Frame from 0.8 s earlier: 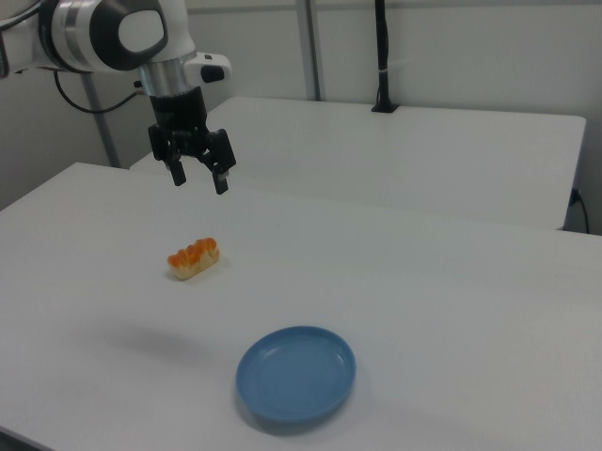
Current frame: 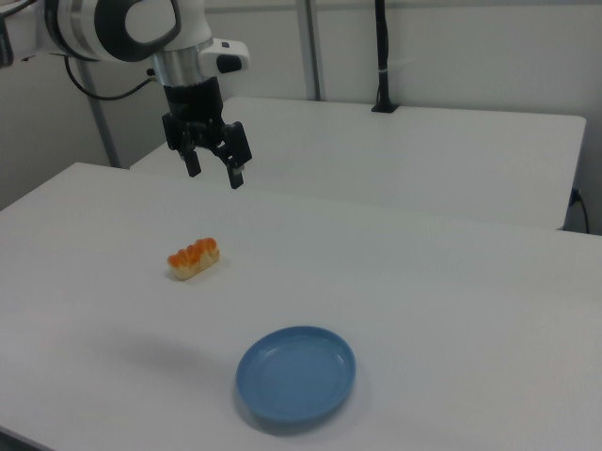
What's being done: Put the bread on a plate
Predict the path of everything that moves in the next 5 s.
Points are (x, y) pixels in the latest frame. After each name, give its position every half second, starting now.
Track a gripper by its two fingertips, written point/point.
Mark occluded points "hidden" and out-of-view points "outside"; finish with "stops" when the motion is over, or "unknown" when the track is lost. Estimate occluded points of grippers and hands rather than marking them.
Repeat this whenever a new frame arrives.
orange-topped bread: (194, 258) (194, 258) (194, 258) (194, 258) (194, 258) (194, 258) (194, 258) (194, 257) (197, 245) (200, 234) (207, 231)
gripper: (236, 185)/(197, 175) (233, 185)/(194, 176) (231, 186)/(192, 176) (229, 187)/(190, 178) (212, 200)/(176, 191) (202, 215)/(174, 203) (199, 247)/(173, 235) (200, 263)/(177, 251) (193, 263)/(187, 259) (187, 248)/(183, 245) (207, 228)/(201, 226)

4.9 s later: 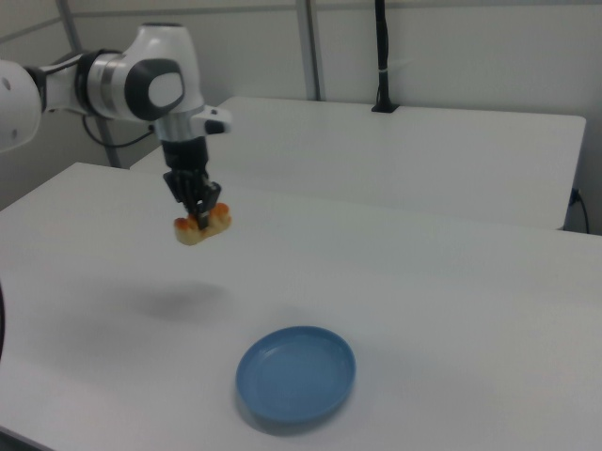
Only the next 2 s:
orange-topped bread: (202, 225) (243, 274) (284, 324) (298, 351) (300, 365)
gripper: (200, 227)/(195, 225) (253, 265)/(247, 263) (291, 329)/(286, 327) (299, 350)/(284, 343) (313, 346)/(275, 328)

